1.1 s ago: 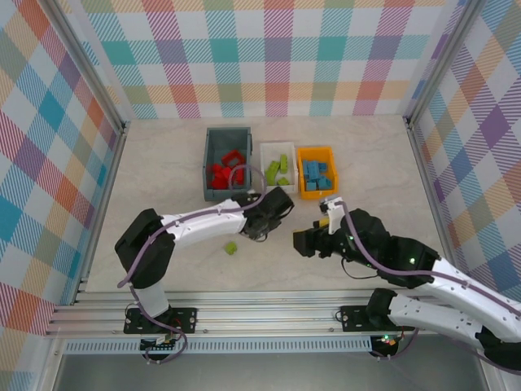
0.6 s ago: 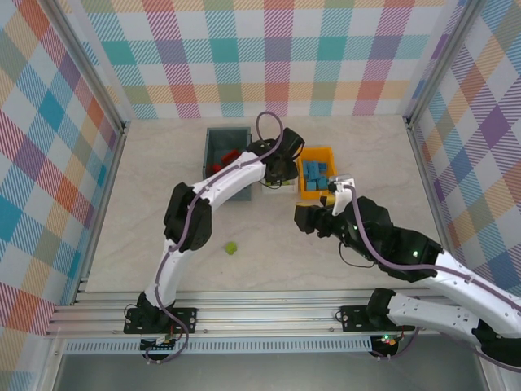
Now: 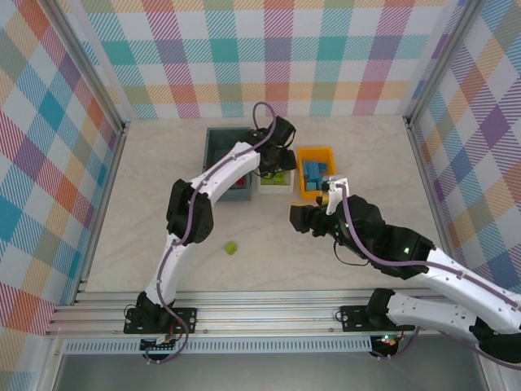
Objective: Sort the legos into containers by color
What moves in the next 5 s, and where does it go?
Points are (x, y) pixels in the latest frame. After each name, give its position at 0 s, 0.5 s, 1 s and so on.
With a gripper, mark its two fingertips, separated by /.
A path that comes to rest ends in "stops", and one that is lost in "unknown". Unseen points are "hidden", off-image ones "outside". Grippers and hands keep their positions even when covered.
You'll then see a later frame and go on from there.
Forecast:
small green lego: (230, 248) (230, 248) hidden hidden hidden hidden hidden hidden (265, 159) stops
robot's left gripper: (272, 170)/(290, 166) (205, 162)/(224, 154) (146, 243)/(162, 237) (144, 263)/(158, 257) (149, 266)/(163, 259) (202, 225)/(218, 219) (227, 198)/(244, 193) (206, 187)/(232, 177) (135, 211)/(167, 197) (142, 226)/(172, 218) (156, 200)/(183, 193)
robot's right gripper: (292, 205)/(316, 199) (258, 235)/(279, 229) (215, 255)/(239, 244) (226, 257)/(239, 246) (229, 252)/(237, 245) (272, 175)/(281, 174) (263, 154)/(276, 154) (272, 148)/(299, 149) (353, 186)/(385, 193) (347, 205)/(376, 208) (346, 189)/(373, 190)

